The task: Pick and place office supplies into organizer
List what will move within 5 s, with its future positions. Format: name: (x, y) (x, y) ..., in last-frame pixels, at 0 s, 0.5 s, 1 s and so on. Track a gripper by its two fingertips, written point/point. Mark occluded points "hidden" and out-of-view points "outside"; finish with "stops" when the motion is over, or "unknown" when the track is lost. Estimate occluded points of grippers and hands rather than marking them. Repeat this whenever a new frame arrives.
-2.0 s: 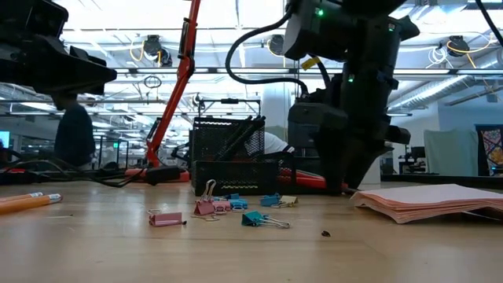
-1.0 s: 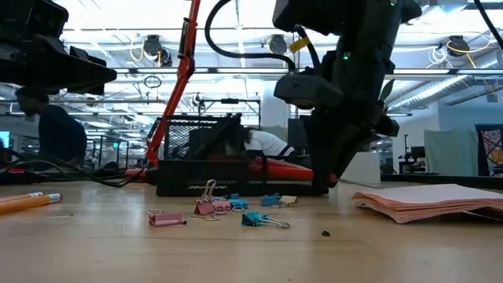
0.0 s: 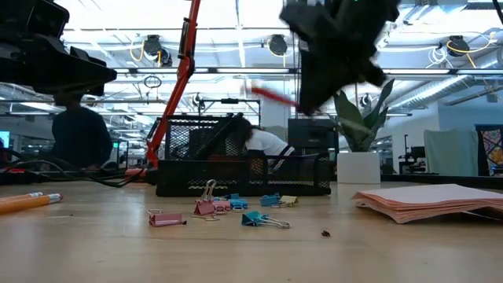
red-handled scissors: (299, 106) hidden (201, 9) (211, 21) (198, 25) (185, 30) (185, 31) (186, 32) (187, 36) stops
robot's left gripper: (115, 72)/(110, 71) (115, 72)/(110, 71) (115, 72)/(110, 71) (117, 55)/(113, 53) (130, 38)/(127, 36) (161, 41)/(157, 35) (187, 35)/(188, 24) (191, 42)/(193, 32) (192, 39)/(192, 37) stops
robot's right gripper: (297, 109)/(302, 111) outside (206, 2)/(211, 6) (209, 30)/(213, 33) (184, 48)/(189, 51) (187, 54)/(192, 55) (190, 56)/(195, 57) (190, 55)/(196, 56) (191, 56)/(196, 56) (185, 54)/(192, 55) (170, 56)/(188, 61)

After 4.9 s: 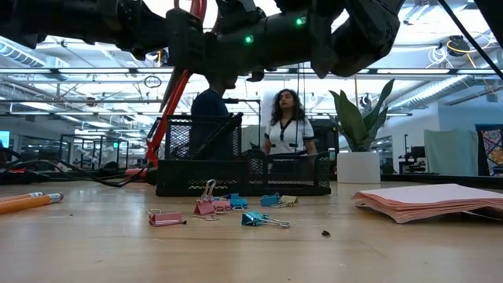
red-handled scissors: (189, 37) (192, 33) (195, 28) (219, 49) (226, 77) (225, 102) (223, 111) (215, 111) stops
black mesh desk organizer: (233, 160) (233, 160) (233, 160) (233, 160) (233, 160) (233, 160) (219, 160) stops
robot's left gripper: (192, 35)/(192, 35) (192, 36)/(192, 35) (193, 23)/(193, 22) (217, 49)/(216, 48) (223, 79)/(223, 78) (220, 101)/(220, 101) (216, 113)/(216, 113) (217, 113)/(215, 109) (223, 71)/(218, 63) (142, 17)/(126, 10) (114, 78)/(112, 78)
robot's right gripper: (172, 55)/(187, 60) (190, 53)/(212, 56) (282, 31)/(286, 35) (299, 27)/(299, 27) (298, 23)/(298, 23) (298, 23)/(298, 24) (298, 23)/(298, 24) (298, 23)/(298, 23) (298, 24)/(298, 24) (297, 34)/(297, 35) (291, 63)/(291, 63)

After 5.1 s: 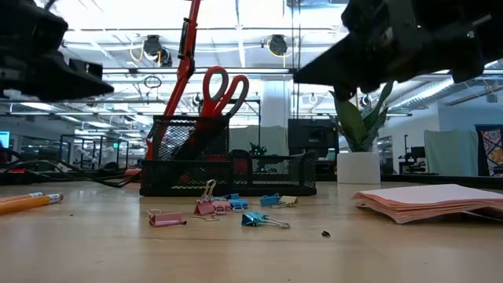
blue binder clip: (270, 200) (270, 200) (270, 200) (270, 200) (267, 200) (261, 200) (254, 200) stops
robot's left gripper: (111, 89)/(111, 89) (111, 96)/(108, 96) (111, 97)/(108, 97) (108, 101)/(108, 101) (109, 103)/(106, 102) (109, 103)/(106, 102) (109, 103)/(106, 102) (109, 102)/(106, 102) (110, 100)/(107, 100) stops
robot's right gripper: (294, 76)/(294, 76) (288, 75)/(285, 78) (286, 147)/(268, 153) (289, 159)/(274, 162) (291, 203)/(273, 199) (292, 212)/(275, 207) (289, 213)/(284, 212) (272, 151)/(267, 152) (215, 88)/(215, 88) (176, 107)/(179, 107) (187, 136)/(189, 135)

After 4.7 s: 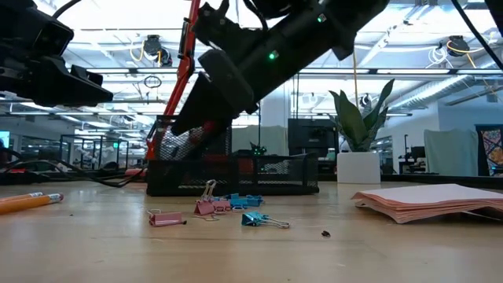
robot's right gripper: (175, 126)/(178, 125) (192, 141)/(195, 140) (200, 153)/(203, 153) (204, 163)/(207, 163) (203, 163)/(207, 162) (193, 152)/(203, 152) outside (261, 59)/(249, 72) (271, 157)/(249, 159) (248, 150)/(225, 148) (252, 191)/(227, 187)

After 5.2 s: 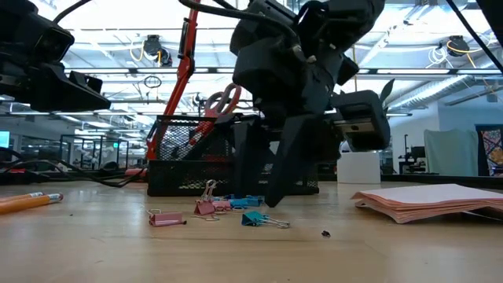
robot's right gripper: (264, 202)/(238, 197) (263, 209)/(243, 204) (256, 208)/(248, 206) (233, 137)/(226, 137) (204, 67)/(204, 68) (199, 109)/(201, 109) (203, 162)/(206, 161) (204, 169)/(206, 168) (201, 167)/(205, 166) (200, 166)/(203, 165) (195, 78)/(198, 80)

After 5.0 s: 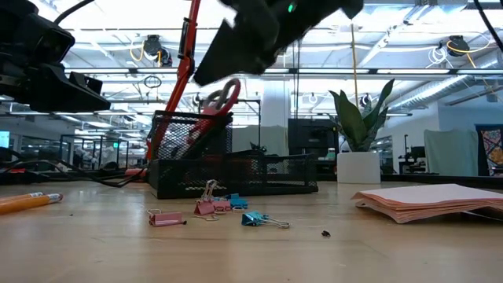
red-handled scissors: (211, 117) (226, 116) (201, 105) (191, 104) (181, 103) (171, 102) (169, 106) (168, 111) stops
black mesh desk organizer: (223, 159) (226, 159) (193, 158) (188, 158) (182, 157) (177, 157) stops
robot's left gripper: (108, 107)/(105, 107) (108, 107)/(105, 107) (107, 109)/(104, 108) (108, 108)/(105, 107) (111, 99)/(108, 99) (112, 95)/(109, 94) (112, 96)/(109, 95) (111, 99)/(108, 98) (102, 95)/(98, 94) (47, 61)/(40, 58) (55, 68)/(49, 65)
robot's right gripper: (195, 78)/(198, 80) (256, 96)/(257, 95) (236, 83)/(237, 83) (224, 57)/(225, 57) (226, 55)/(227, 55) (198, 67)/(199, 66) (185, 59)/(188, 56) (185, 16)/(189, 13) (232, 68)/(233, 68) (249, 126)/(249, 126) (237, 149)/(237, 149)

